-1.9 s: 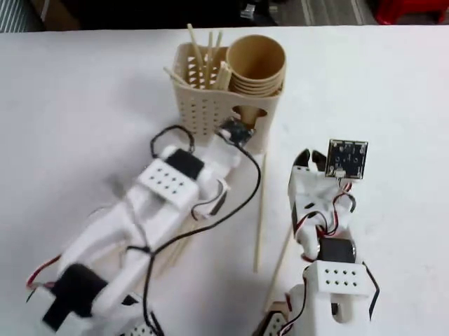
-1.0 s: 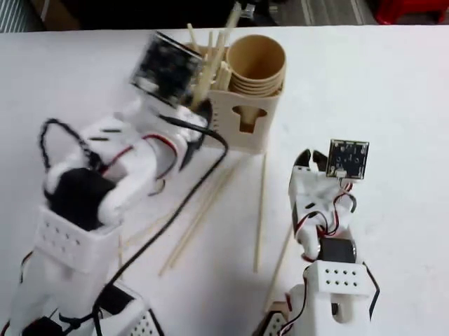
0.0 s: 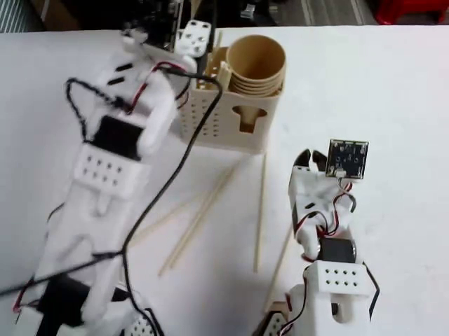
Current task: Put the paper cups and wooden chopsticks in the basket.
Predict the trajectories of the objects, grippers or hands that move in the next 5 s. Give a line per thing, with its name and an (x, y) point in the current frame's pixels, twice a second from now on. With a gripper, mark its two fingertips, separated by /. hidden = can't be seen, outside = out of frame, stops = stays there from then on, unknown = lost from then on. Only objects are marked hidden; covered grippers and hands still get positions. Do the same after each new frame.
wooden chopstick: (196, 32) (197, 42) (208, 76) stops
wooden chopstick: (193, 33) (194, 43) (196, 69) (206, 78) stops
wooden chopstick: (194, 223) (194, 223) (194, 223) (194, 223) (194, 223) (194, 223) (194, 223) (194, 223) (194, 223) (195, 221) (207, 227)
left gripper: (193, 0)/(207, 0) (184, 1)/(203, 1) (156, 36)/(187, 29) (134, 86)/(166, 93) (105, 133)/(118, 134) (85, 161)/(97, 159) (79, 167)/(90, 165) stops
right gripper: (307, 149)/(314, 150) (307, 149)/(314, 150) (307, 149)/(314, 150) (307, 149)/(314, 150) (307, 149)/(314, 150) (287, 153)/(295, 153) (257, 165)/(269, 164) (230, 181)/(246, 178) (204, 197)/(222, 192) (201, 202)/(219, 199) (208, 205)/(218, 203)

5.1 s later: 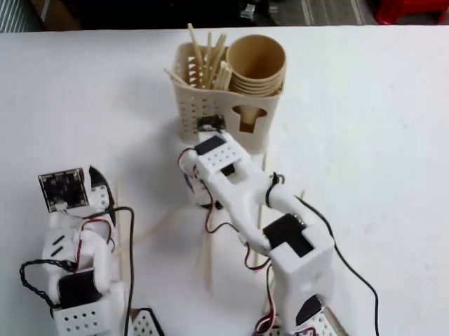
wooden chopstick: (210, 228) (214, 223) (192, 189) (186, 94) (192, 43) (192, 72) (192, 82) stops
wooden chopstick: (212, 221) (216, 218) (193, 184) (187, 90) (194, 41) (193, 71) (193, 82) stops
wooden chopstick: (285, 251) (285, 251) (285, 251) (285, 251) (285, 251) (285, 251) (285, 251) (285, 251) (285, 251) (283, 251) (288, 225)
right gripper: (209, 206)/(217, 204) (207, 197)/(216, 195) (183, 164)/(193, 161) (178, 70)/(190, 67) (185, 13)/(198, 10) (197, 34)/(221, 29) (253, 110)/(277, 107) (287, 178)/(308, 178) (289, 207)/(307, 207) (291, 208)/(300, 210) (299, 185)/(306, 187)

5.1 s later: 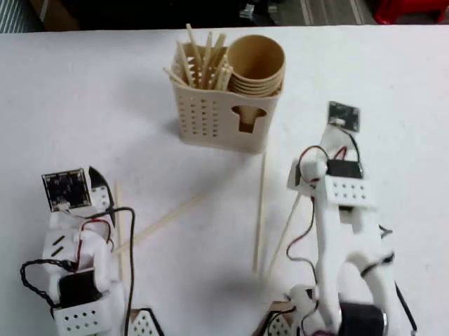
wooden chopstick: (154, 227) (154, 227) (154, 227) (154, 227) (154, 227) (154, 225) (155, 193) (157, 121) (159, 78) hidden hidden
left gripper: (80, 167)/(90, 166) (80, 164)/(91, 163) (113, 175)/(125, 177) (142, 191)/(154, 198) (148, 216)/(159, 228) (150, 218)/(158, 228) (153, 188)/(159, 193) (154, 114)/(165, 117) (159, 65)/(174, 67) (170, 51)/(189, 53) (181, 38)/(205, 39)
right gripper: (301, 179)/(307, 182) (316, 176)/(321, 180) (316, 180)/(321, 184) (316, 183)/(320, 187) stops

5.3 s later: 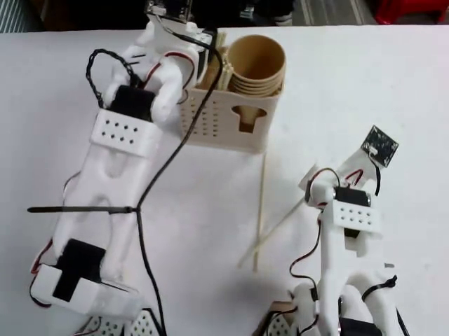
wooden chopstick: (288, 216) (288, 216) (288, 216) (288, 216) (280, 179) (273, 142) (259, 91) (230, 43) (214, 56) (204, 78) (204, 78)
left gripper: (188, 29)/(214, 30) (156, 37)/(185, 41) (98, 74)/(107, 71) (90, 120)/(96, 118) (90, 141)/(96, 140) (90, 162)/(97, 162) (92, 168)/(98, 167) (89, 166)/(95, 164) stops
right gripper: (315, 184)/(320, 188) (315, 184)/(320, 188) (315, 184)/(320, 188) (315, 184)/(320, 188) (301, 146)/(309, 149) (288, 108)/(298, 109) (268, 64)/(281, 64) (235, 11)/(249, 11) (213, 21)/(234, 15) (207, 64)/(234, 54) (244, 165)/(267, 158)

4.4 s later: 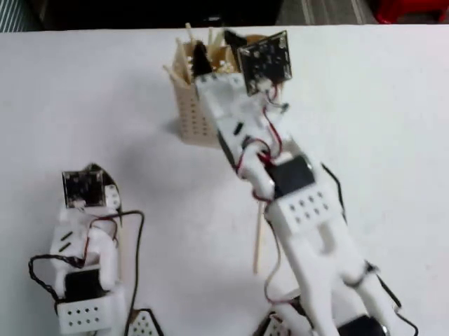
wooden chopstick: (261, 212) (261, 212) (261, 212) (264, 211) (275, 199) (292, 175) (294, 123) (256, 67) (222, 25) (203, 45) (192, 91)
right gripper: (199, 41)/(226, 30) (242, 156)/(265, 148) (252, 202)/(272, 197) (258, 201)/(272, 199) (273, 186)/(280, 186) (290, 162)/(297, 162) (291, 114)/(299, 116) (252, 54)/(264, 55) (220, 1)/(232, 1) (205, 10)/(219, 8) (211, 46)/(237, 43)

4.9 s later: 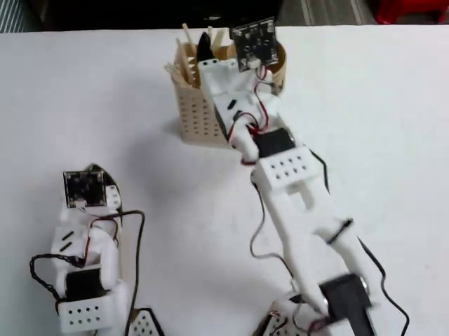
wooden chopstick: (120, 238) (120, 238) (120, 238) (120, 238) (120, 238) (120, 238) (120, 238) hidden hidden hidden (109, 102)
left gripper: (89, 165)/(95, 164) (91, 170)/(99, 169) (92, 174)/(102, 174) (93, 180)/(104, 180) (95, 188)/(108, 188) (105, 207)/(119, 208) (110, 219)/(125, 222) (98, 206)/(108, 208) (89, 188)/(95, 189) (94, 147)/(102, 148) (98, 106)/(108, 106)
right gripper: (204, 32)/(232, 29) (240, 103)/(255, 101) (265, 154)/(272, 153) (272, 175)/(279, 175) (279, 194)/(285, 194) (279, 200)/(284, 200) (279, 205)/(284, 206) stops

